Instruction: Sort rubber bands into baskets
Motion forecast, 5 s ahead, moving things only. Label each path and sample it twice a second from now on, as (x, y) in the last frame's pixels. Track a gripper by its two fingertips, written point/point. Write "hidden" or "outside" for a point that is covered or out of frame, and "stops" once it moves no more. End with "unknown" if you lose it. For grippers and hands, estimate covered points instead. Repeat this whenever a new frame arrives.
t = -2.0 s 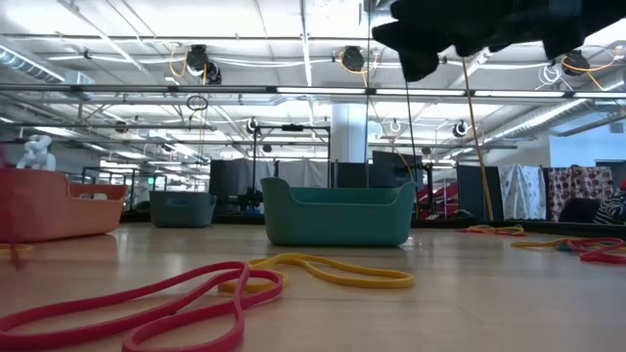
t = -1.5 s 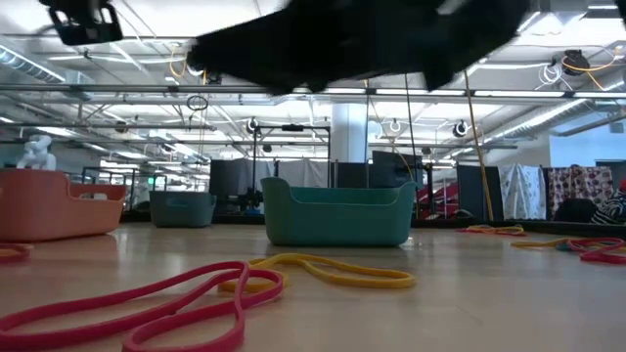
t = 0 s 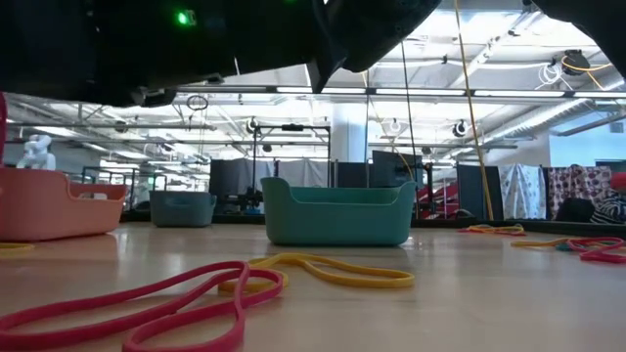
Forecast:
red rubber band: (3, 125) (33, 210) (45, 244) stops
teal rubber band: hidden (24, 247) (24, 247) (24, 247) (24, 247) (25, 228) (25, 204) (28, 172) (32, 144) (33, 142) (22, 153)
robot's left gripper: outside outside outside outside outside outside outside outside (15, 103)/outside outside (13, 95)/(11, 95)
robot's right gripper: outside outside outside/(31, 149) (27, 202)/(61, 202) (36, 222)/(59, 220) (32, 231)/(53, 230) (38, 209)/(39, 209) (22, 67)/(22, 67) (25, 59)/(25, 59) (28, 69)/(29, 70) (20, 74)/(43, 79)

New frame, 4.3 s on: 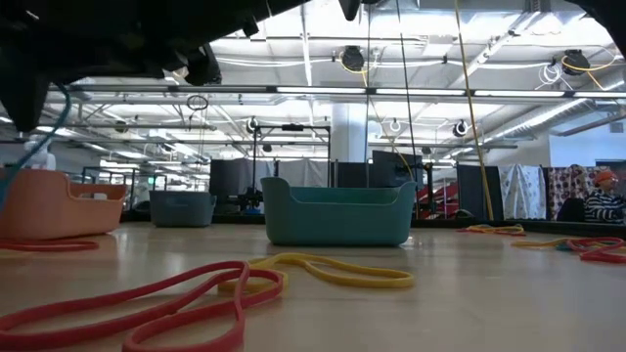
red rubber band: (48, 245) (48, 245) (43, 214) (25, 83) (24, 57) (32, 48) (61, 66) (106, 60) (165, 18) (192, 58) (14, 86)
teal rubber band: (32, 143) (30, 145) (23, 135) (59, 35) hidden hidden hidden (53, 25) hidden (13, 12) hidden
robot's left gripper: (22, 127)/outside outside (27, 3)/(26, 2) outside outside outside outside outside outside outside outside
robot's right gripper: (29, 69)/(29, 69) (26, 70)/(33, 72) (66, 110)/(102, 112) (177, 86)/(201, 99) outside/(85, 10) outside/(45, 16) (16, 44)/(27, 48) (116, 71)/(116, 71) (270, 37)/(270, 37) (221, 83)/(221, 83) outside

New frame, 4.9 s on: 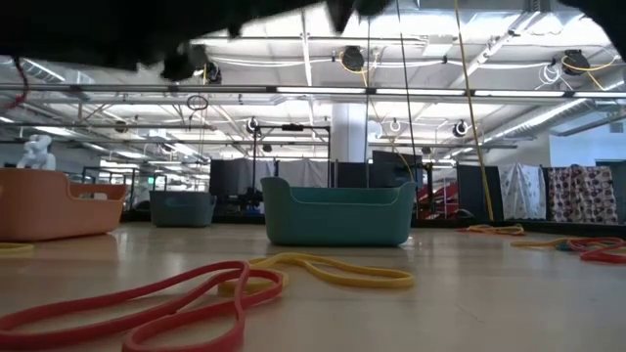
red rubber band: (14, 86) hidden (47, 246) stops
teal rubber band: hidden hidden hidden hidden (293, 93) (327, 91) (347, 132) (348, 160) (348, 172) hidden hidden
robot's left gripper: outside outside outside outside (275, 41)/(275, 41) (325, 49)/(325, 49) (344, 100)/(344, 100) (336, 158)/(336, 158) (334, 158)/(336, 152) (371, 106)/(380, 93) (510, 77)/(522, 62)
robot's right gripper: outside outside outside/(24, 103) (315, 66)/(323, 55) (446, 69)/(446, 69) (451, 83)/(451, 84) (459, 122)/(459, 122) (460, 89)/(460, 89) (486, 123)/(486, 123) (533, 157)/(533, 157) (596, 197)/(596, 197)

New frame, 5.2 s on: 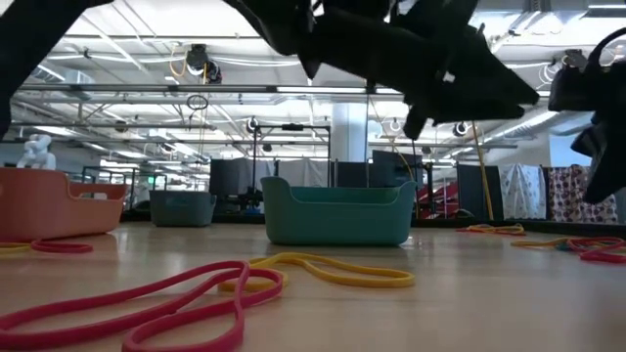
teal rubber band: (585, 245) (585, 245) (585, 245) (585, 245) (585, 245) (585, 245) (583, 240) (520, 184) (512, 147) (505, 133) (460, 132)
robot's left gripper: (528, 102)/(541, 88) (515, 65)/(526, 47) (500, 91)/(511, 75) (497, 95)/(508, 80) (493, 103)/(503, 88) (486, 112)/(497, 97) (463, 92)/(472, 76) (441, 42)/(447, 28) (482, 42)/(491, 27) (495, 68)/(504, 56) (490, 72)/(490, 72)
robot's right gripper: (587, 204)/(587, 204) (610, 244)/(603, 240) (624, 254)/(611, 248) outside/(608, 235) (611, 237)/(603, 231) (624, 266)/(617, 259) (593, 223)/(592, 223) (510, 132)/(510, 132) (498, 48)/(498, 48) (500, 46)/(499, 46) (504, 54)/(499, 57)

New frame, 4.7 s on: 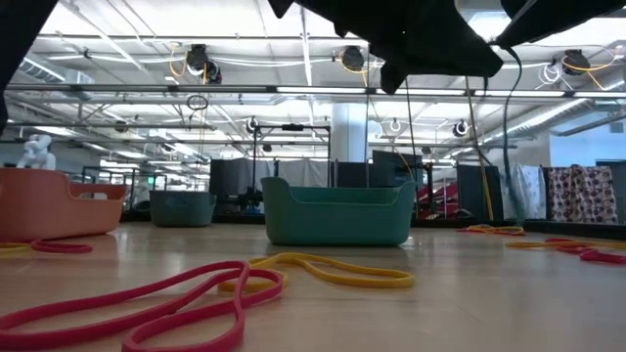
teal rubber band: (502, 134) (432, 130) (363, 126) (347, 170) (350, 191) (339, 185) (313, 187) hidden hidden hidden hidden
robot's left gripper: (496, 68)/(497, 66) (444, 61)/(444, 60) (377, 49)/(377, 49) (371, 138)/(371, 138) (370, 175)/(372, 175) (331, 174)/(332, 173) (321, 166)/(321, 166) (309, 166)/(309, 165) (240, 131)/(235, 130) (281, 25)/(276, 15) (336, 8)/outside
robot's right gripper: (500, 46)/(500, 46) (510, 77)/(499, 80) (555, 128)/(529, 132) outside/(583, 133) outside/(615, 137) outside/(616, 137) outside/(616, 136) outside/(614, 135) outside/(608, 69) outside outside

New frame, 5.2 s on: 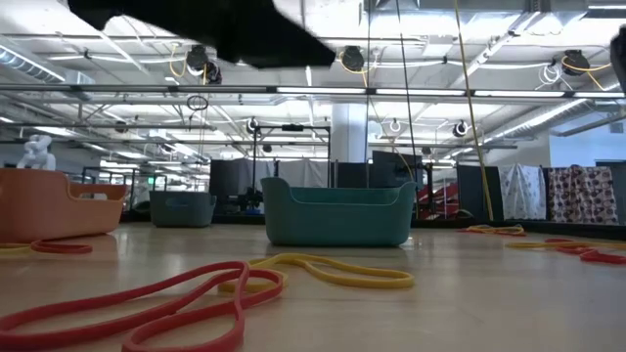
teal rubber band: hidden hidden hidden hidden hidden (471, 86) (468, 103) (418, 114) (347, 89) (313, 125) (335, 172)
robot's left gripper: (333, 61)/(334, 56) (331, 93)/(332, 90) (332, 93)/(330, 86) (339, 126)/(338, 123) (375, 44)/(372, 22) (427, 55)/(438, 31) (435, 74)/(442, 63) (431, 66)/(431, 65) (335, 18)/(335, 18) (335, 70)/(335, 70) (350, 144)/(350, 144)
robot's right gripper: outside outside outside (556, 41)/(556, 41) outside (448, 22)/(448, 22) (440, 34)/(440, 34) (452, 52)/(452, 53) (464, 68)/(462, 74) (474, 74)/(470, 80) (474, 75)/(470, 81)

